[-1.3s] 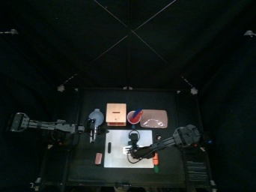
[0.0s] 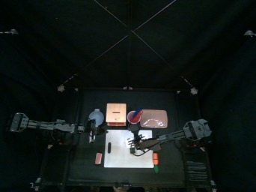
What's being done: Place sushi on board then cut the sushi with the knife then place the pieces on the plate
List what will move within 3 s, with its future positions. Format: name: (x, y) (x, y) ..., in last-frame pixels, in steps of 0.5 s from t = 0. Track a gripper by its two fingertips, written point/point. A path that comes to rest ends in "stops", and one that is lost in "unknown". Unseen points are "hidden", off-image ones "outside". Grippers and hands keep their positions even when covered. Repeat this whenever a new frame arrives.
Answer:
robot's right gripper: (128, 143)/(136, 140) (134, 125)/(141, 121) (140, 114)/(146, 109) (139, 115)/(144, 110) (137, 114)/(142, 109) (135, 117)/(140, 112) (134, 118)/(139, 113)

